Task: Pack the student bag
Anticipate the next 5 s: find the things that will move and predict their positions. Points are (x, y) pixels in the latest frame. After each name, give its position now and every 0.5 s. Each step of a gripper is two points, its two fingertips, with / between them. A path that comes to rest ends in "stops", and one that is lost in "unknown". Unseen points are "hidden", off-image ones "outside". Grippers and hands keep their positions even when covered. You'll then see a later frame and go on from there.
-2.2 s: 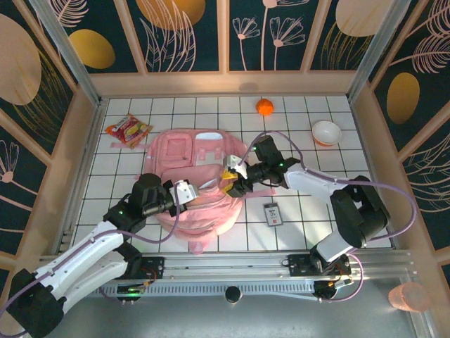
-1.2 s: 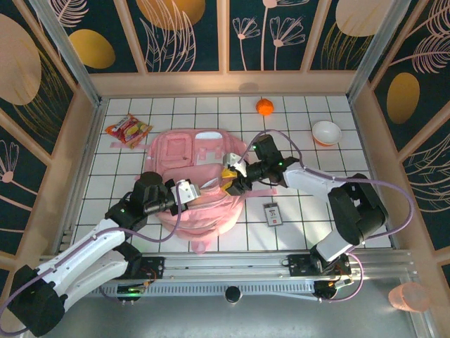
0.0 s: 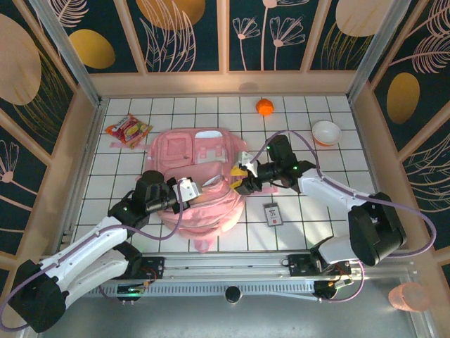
pink backpack: (198, 182) (198, 182) (202, 180) (208, 175) (215, 171) (216, 170) (216, 170) (216, 168) (219, 166) (222, 164) (222, 163)
robot's left gripper: (199, 188)/(199, 188) (199, 188)/(199, 188) (200, 187)/(200, 187) (203, 173)/(203, 173) (212, 161)/(219, 169) (172, 154)/(187, 151) (176, 170)/(186, 164) (184, 172)/(184, 172) (188, 163)/(188, 163) (194, 158)/(194, 158) (199, 160)/(199, 160)
robot's right gripper: (230, 187)/(231, 175) (223, 184)/(223, 174) (224, 183)/(224, 181) (225, 179)/(225, 179) (231, 176)/(231, 176) (235, 177)/(235, 177) (236, 176)/(236, 176) (239, 171)/(239, 171) (227, 174)/(227, 174) (209, 174)/(209, 174) (217, 170)/(219, 171)

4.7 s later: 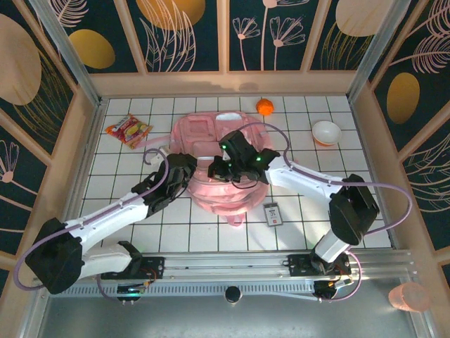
robot's left gripper: (193, 158)/(193, 158) (198, 159)/(198, 159) (196, 159)/(196, 159) (197, 162)/(197, 162) (188, 157)/(191, 155) (193, 157)/(204, 157) (202, 172)/(212, 173) (202, 169)/(202, 169) (189, 164)/(189, 164) (182, 156)/(193, 159) (205, 145)/(218, 160)
robot's right gripper: (210, 174)/(210, 174) (218, 169)/(227, 172) (234, 158)/(240, 166) (235, 152)/(237, 159) (230, 159)/(230, 159) (223, 149)/(223, 149) (223, 149)/(223, 149) (223, 150)/(223, 150) (235, 147)/(235, 147) (239, 143)/(239, 143) (229, 145)/(229, 145)

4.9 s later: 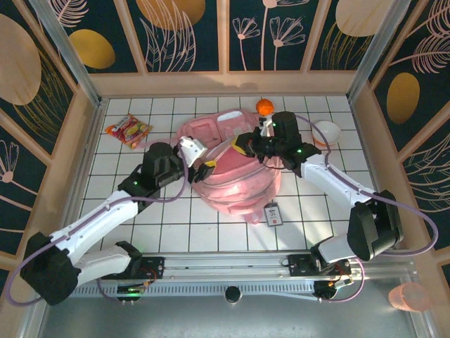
pink backpack: (229, 161) (223, 162) (218, 164) (215, 165) (215, 165) (216, 166) (220, 167) (221, 166) (222, 166) (226, 168) (231, 170)
grey ID card holder: (273, 214) (273, 214) (273, 214) (273, 214) (272, 203) (265, 178) (237, 150) (224, 155) (222, 154) (228, 159) (235, 162)
robot's left gripper: (200, 146)/(214, 161) (209, 148)/(209, 148) (200, 143)/(200, 143) (199, 143)/(200, 143) (199, 143)/(200, 143) (202, 142)/(203, 143) (208, 142)/(209, 142) (210, 142)/(211, 142) (212, 144)/(212, 144) (217, 154)/(217, 155) (192, 152)/(202, 168)
robot's right gripper: (232, 144)/(232, 144) (226, 137)/(235, 147) (265, 197)/(286, 205) (260, 214)/(282, 215) (268, 215)/(281, 215) (259, 172)/(270, 170) (230, 159)/(235, 146) (226, 169)/(230, 149) (231, 161)/(239, 138) (229, 151)/(231, 144) (242, 150)/(242, 148)

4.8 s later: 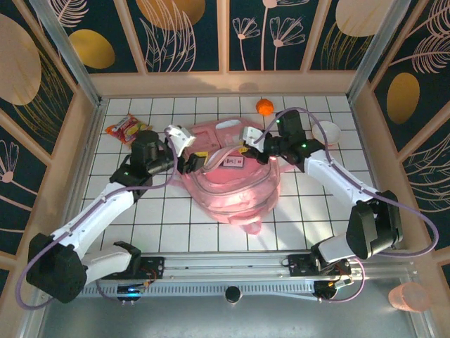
robot's left gripper: (195, 140)/(207, 153) (197, 168)/(204, 183) (210, 180)/(212, 189) (212, 180)/(212, 180) (202, 167)/(202, 167) (199, 172)/(199, 172) (199, 173)/(199, 173) (200, 174)/(200, 174) (201, 175)/(201, 175) (207, 183)/(207, 183) (219, 177)/(226, 188)
robot's right gripper: (238, 149)/(238, 148) (241, 150)/(241, 149) (241, 148)/(242, 146) (241, 143)/(241, 142) (239, 144)/(244, 134) (236, 167)/(244, 170) (229, 172)/(232, 179) (225, 169)/(228, 178) (227, 175)/(228, 179) (224, 173)/(225, 173) (226, 170)/(226, 171)

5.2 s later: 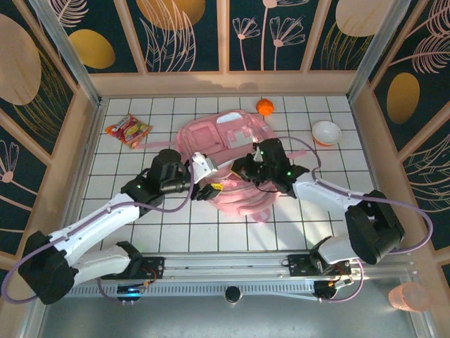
robot's left gripper: (214, 167)/(222, 185) (218, 171)/(223, 189) (225, 180)/(225, 180) (225, 179)/(225, 179) (225, 179)/(225, 179) (224, 178)/(224, 178) (221, 177)/(221, 177) (221, 177)/(221, 177) (220, 177)/(220, 177) (212, 173)/(212, 173) (225, 167)/(229, 182)
robot's right gripper: (230, 169)/(231, 170) (237, 171)/(237, 171) (236, 168)/(242, 170) (242, 179)/(250, 178) (239, 183)/(246, 181) (241, 183)/(241, 183) (242, 181)/(242, 181) (235, 185)/(238, 183) (230, 184)/(232, 183) (247, 175)/(247, 175) (243, 180)/(243, 180)

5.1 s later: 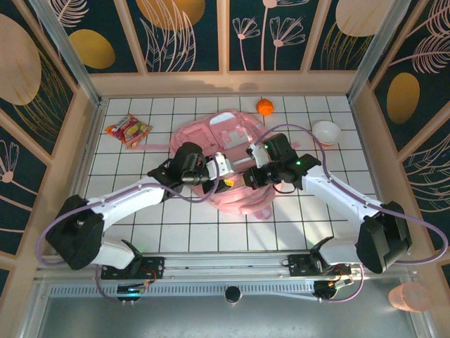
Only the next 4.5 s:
pink backpack: (226, 161) (226, 161) (224, 164) (220, 168) (215, 173) (218, 168) (220, 164) (223, 160) stops
robot's left gripper: (228, 168)/(232, 181) (229, 176)/(229, 177) (227, 176)/(228, 177) (209, 168)/(215, 183) (231, 178)/(231, 178) (229, 178)/(229, 178) (211, 141)/(224, 164) (127, 152)/(155, 149) (114, 164)/(139, 157) (112, 159)/(137, 151)
robot's right gripper: (243, 180)/(243, 180) (240, 184)/(242, 183) (241, 178)/(241, 178) (243, 183)/(243, 183) (239, 184)/(239, 184) (249, 174)/(249, 174) (267, 146)/(286, 149) (301, 157)/(324, 160) (298, 159)/(321, 160) (301, 153)/(324, 155)

